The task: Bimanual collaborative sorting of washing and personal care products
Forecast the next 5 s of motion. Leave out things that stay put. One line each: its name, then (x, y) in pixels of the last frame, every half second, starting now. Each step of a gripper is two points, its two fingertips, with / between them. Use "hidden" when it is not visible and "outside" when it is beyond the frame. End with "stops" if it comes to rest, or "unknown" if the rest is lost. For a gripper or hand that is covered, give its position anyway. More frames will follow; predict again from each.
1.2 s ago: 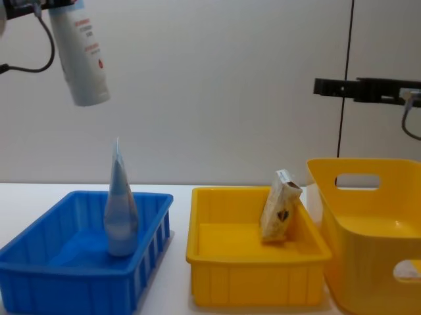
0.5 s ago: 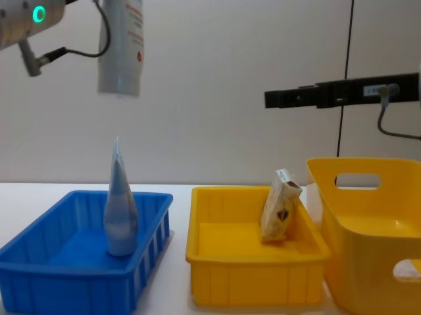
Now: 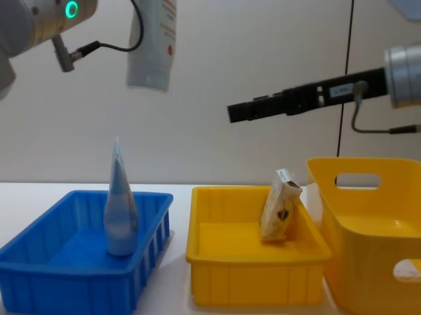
white and blue refill pouch: (153, 28) (166, 30) (161, 32) (156, 34) (151, 34) (147, 32) (147, 32) (145, 31) (182, 31) (234, 33) (300, 42)
right gripper: (230, 114)/(247, 112) (187, 97)/(205, 94) (161, 76)/(178, 77) (134, 55)/(152, 59) (118, 41)/(134, 47) (118, 39)/(129, 45) (116, 39)/(126, 44) (116, 37)/(123, 43) (156, 41)/(162, 46) (210, 47)/(214, 53) (276, 62)/(280, 67)

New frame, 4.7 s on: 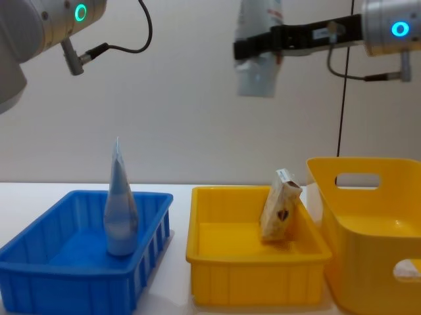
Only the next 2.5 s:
white and blue refill pouch: (259, 35) (327, 47) (389, 77) (420, 101) (416, 96) (397, 82)
right gripper: (235, 51)/(239, 56) (303, 70)/(307, 74) (370, 102)/(375, 104) (413, 127)/(418, 129) (404, 118)/(409, 120) (379, 98)/(385, 102)

